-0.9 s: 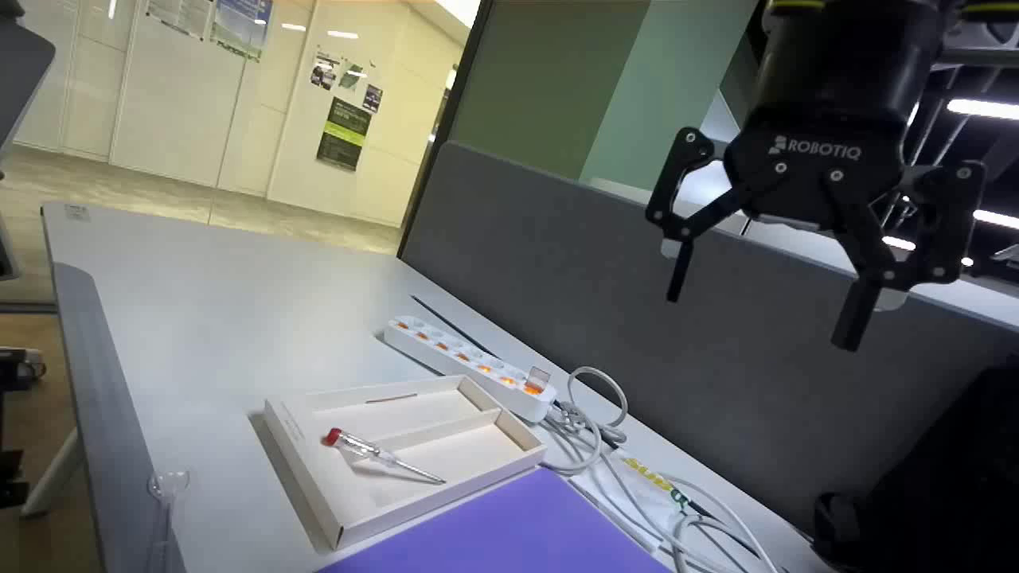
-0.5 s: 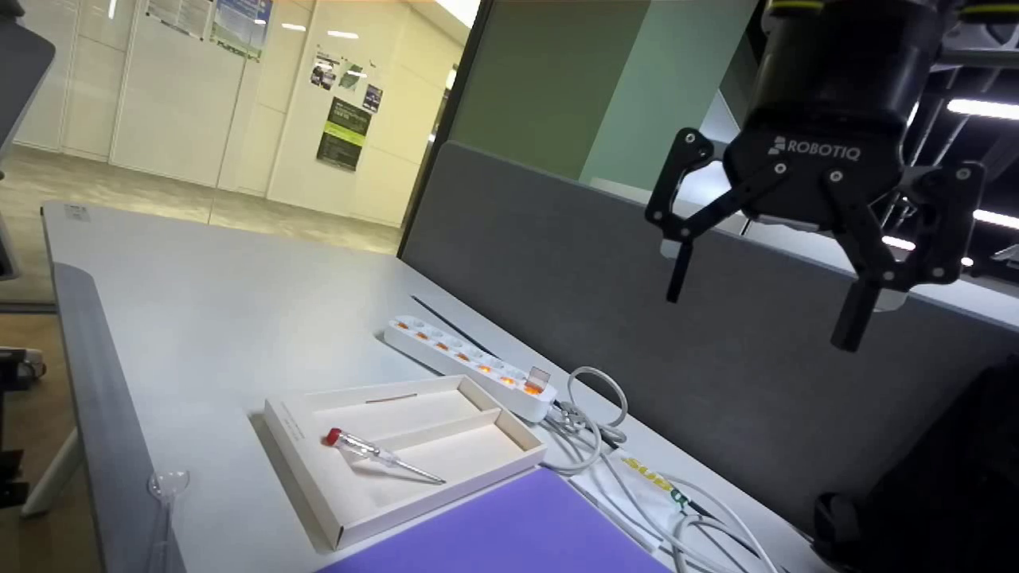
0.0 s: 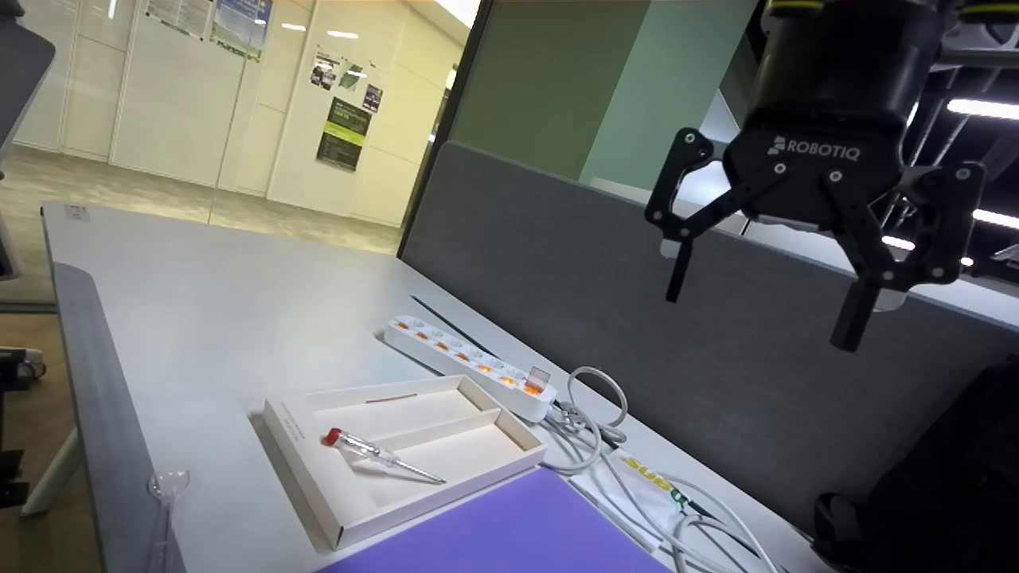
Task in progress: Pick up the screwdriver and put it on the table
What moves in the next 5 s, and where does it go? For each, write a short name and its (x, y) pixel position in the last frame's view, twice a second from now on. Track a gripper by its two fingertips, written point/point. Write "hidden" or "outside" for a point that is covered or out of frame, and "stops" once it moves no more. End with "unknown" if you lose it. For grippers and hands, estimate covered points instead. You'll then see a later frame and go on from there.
gripper: (834, 347)/(678, 304) (709, 375)/(580, 334) (547, 389)/(442, 353) (475, 399)/(391, 359) (474, 403)/(392, 363) (473, 422)/(408, 382) (373, 441)/(337, 396) (318, 477)/(302, 422) (328, 453)/(313, 401) (366, 446)/(349, 397) (385, 452)/(374, 424)

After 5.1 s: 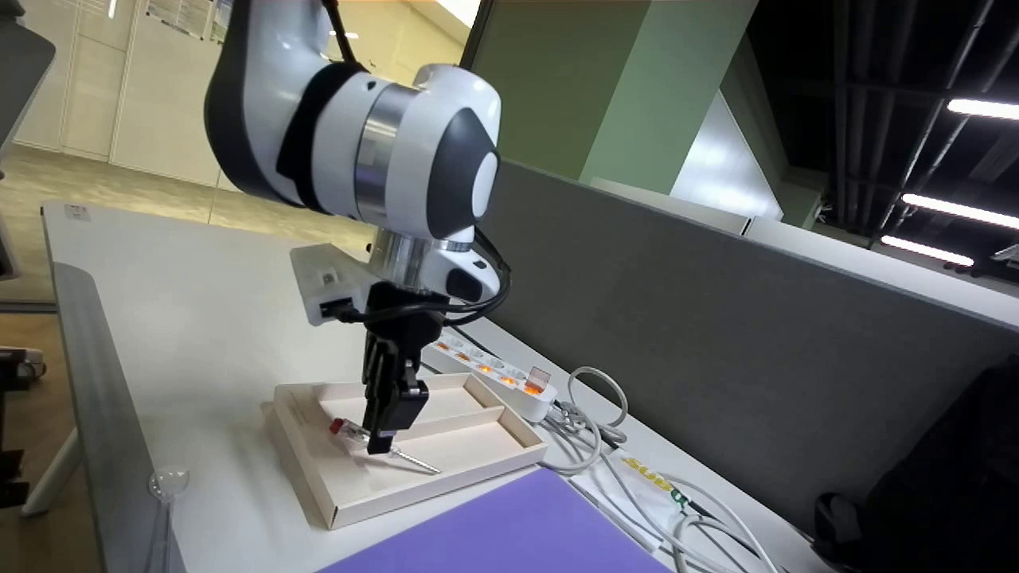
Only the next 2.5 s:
clear screwdriver with red cap: (382, 447) (386, 442) (438, 453) (503, 467) (567, 482) (512, 557)
gripper: (381, 450)/(373, 430) (377, 442)/(373, 432) (461, 391)/(453, 383) (578, 391)/(568, 384) (553, 482)/(546, 472) (494, 554)/(491, 540)

